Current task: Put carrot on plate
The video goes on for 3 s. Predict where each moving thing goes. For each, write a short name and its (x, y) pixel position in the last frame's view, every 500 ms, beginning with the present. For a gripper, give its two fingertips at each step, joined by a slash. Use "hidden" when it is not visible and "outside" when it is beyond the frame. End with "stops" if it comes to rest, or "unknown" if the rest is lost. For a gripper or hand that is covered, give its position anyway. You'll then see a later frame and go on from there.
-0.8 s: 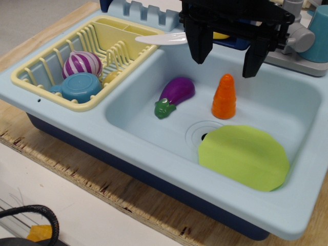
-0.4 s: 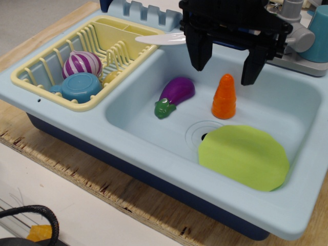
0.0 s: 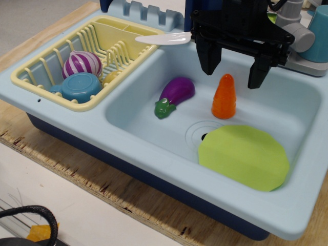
orange toy carrot: (224, 98) (224, 98) (224, 98) (225, 101) (225, 92) (229, 90) (239, 113)
black robot gripper: (209, 75)/(254, 89) (209, 81)/(251, 95) (214, 86)/(251, 99) (213, 95)/(236, 103) (213, 88)/(236, 95) (216, 86)/(242, 93) (225, 110)/(252, 116)

